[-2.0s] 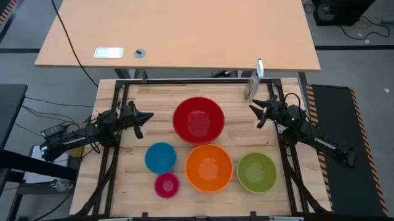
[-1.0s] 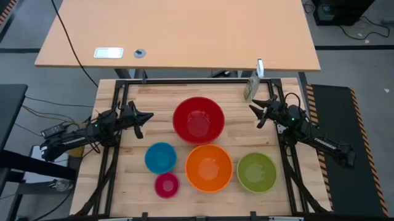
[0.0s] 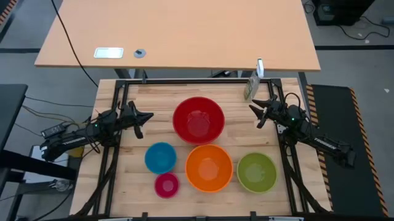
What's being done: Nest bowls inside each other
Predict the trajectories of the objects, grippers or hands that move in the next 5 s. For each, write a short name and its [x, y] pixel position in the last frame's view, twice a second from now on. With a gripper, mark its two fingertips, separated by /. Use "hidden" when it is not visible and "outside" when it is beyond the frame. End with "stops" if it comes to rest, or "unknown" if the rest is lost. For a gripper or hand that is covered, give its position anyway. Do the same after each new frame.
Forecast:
orange bowl: [209, 168] [209, 168] [209, 168] [209, 168] [209, 168] [209, 168] [209, 168] [209, 169] [209, 169] [201, 138] [201, 124]
robot's left gripper: [153, 115]/[154, 115] [153, 115]/[154, 115] [144, 103]/[144, 104] [141, 101]/[141, 101] [140, 95]/[140, 95] [166, 97]/[168, 99] [172, 122]/[174, 128] [162, 128]/[164, 133] [158, 125]/[160, 131] stops
robot's right gripper: [250, 105]/[252, 100] [250, 105]/[252, 101] [251, 103]/[253, 99] [259, 99]/[257, 98] [257, 98]/[256, 97] [230, 124]/[231, 121] [225, 150]/[229, 143] [225, 157]/[228, 152] [221, 153]/[221, 152] [215, 127]/[216, 126] [218, 109]/[219, 109]

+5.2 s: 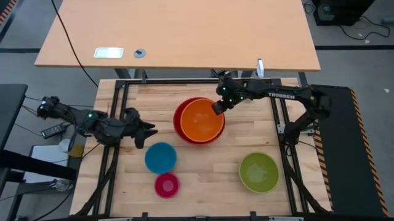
red bowl: [199, 120] [199, 120] [199, 120] [199, 120] [199, 120] [199, 120] [207, 123] [216, 126] [225, 127] [236, 129] [247, 130]
orange bowl: [202, 120] [201, 121] [200, 121] [200, 121] [200, 121] [200, 121] [206, 123] [214, 125] [224, 127] [235, 129] [245, 130]
green bowl: [259, 173] [259, 173] [259, 173] [259, 173] [259, 173] [259, 173] [256, 175] [252, 176] [246, 178] [243, 180] [242, 182]
robot's left gripper: [155, 126]/[158, 131] [156, 123]/[159, 128] [160, 125]/[162, 130] [161, 122]/[164, 126] [163, 108]/[167, 113] [174, 106]/[177, 110] [185, 115]/[187, 120] [186, 113]/[189, 118] [195, 117]/[197, 123] [211, 123]/[212, 129] [214, 125]/[215, 131]
robot's right gripper: [216, 110]/[219, 109] [225, 120]/[228, 115] [246, 141]/[248, 134] [257, 155]/[258, 147] [259, 159]/[259, 152] [258, 158]/[259, 153] [258, 158]/[258, 158] [257, 156]/[257, 155] [254, 152]/[254, 152] [250, 163]/[250, 163] [253, 165]/[253, 165]

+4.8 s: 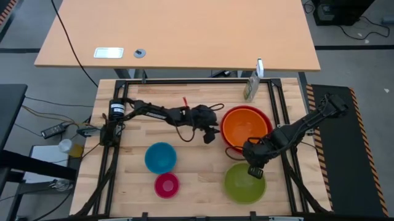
green bowl: [244, 183] [239, 180] [241, 160] [247, 140] [249, 129] [246, 130] [244, 131] stops
blue bowl: [161, 158] [161, 158] [161, 158] [161, 158] [161, 158] [161, 158] [161, 158] [161, 158] [167, 154] [183, 144] [199, 134]
robot's left gripper: [219, 125]/[220, 131] [200, 125]/[201, 131] [186, 121]/[187, 128] [186, 127]/[187, 134] [180, 130]/[180, 137] [179, 129]/[180, 135] [179, 128]/[180, 134] [165, 140]/[166, 145] [155, 142]/[157, 148] [154, 147]/[155, 148] [188, 124]/[188, 124]
robot's right gripper: [253, 166]/[253, 166] [248, 164]/[248, 164] [252, 147]/[252, 146] [262, 116]/[262, 116] [259, 122]/[261, 120] [262, 126]/[268, 122] [264, 128]/[268, 123] [246, 126]/[250, 122] [236, 133]/[239, 129] [236, 128]/[239, 123] [239, 115]/[242, 110]

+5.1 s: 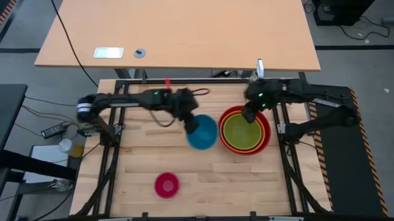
blue bowl: [202, 132] [215, 132] [229, 132] [242, 132] stops
small pink bowl: [167, 185] [167, 185] [167, 185] [167, 185] [167, 185] [167, 185] [167, 185] [189, 157] [222, 127] [238, 130] [239, 130]
robot's left gripper: [197, 121]/[197, 121] [228, 116]/[229, 117] [234, 118]/[237, 124] [223, 108]/[226, 116] [190, 139]/[191, 145] [166, 169]/[168, 175] [164, 172]/[166, 177] [182, 156]/[182, 157] [218, 113]/[219, 114] [231, 118]/[233, 123] [226, 117]/[227, 123]
robot's right gripper: [241, 112]/[244, 108] [257, 96]/[260, 94] [258, 99]/[261, 96] [258, 99]/[261, 96] [256, 100]/[259, 97] [248, 104]/[252, 100] [247, 104]/[250, 100] [247, 104]/[250, 100] [248, 103]/[251, 99] [253, 100]/[256, 96] [255, 100]/[258, 97]

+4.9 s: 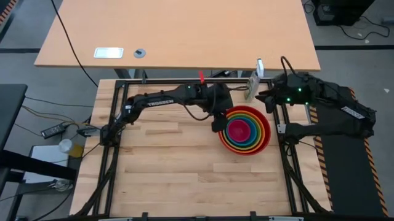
robot's left gripper: [227, 113]/[228, 120] [220, 125]/[221, 130] [185, 112]/[186, 115] [167, 113]/[167, 113] [159, 113]/[159, 113] [155, 116]/[155, 116] stops
robot's right gripper: [255, 97]/[258, 94] [253, 101]/[254, 99] [259, 102]/[259, 100] [261, 105]/[261, 104] [266, 107]/[264, 105] [279, 104]/[277, 100] [270, 109]/[270, 104] stops

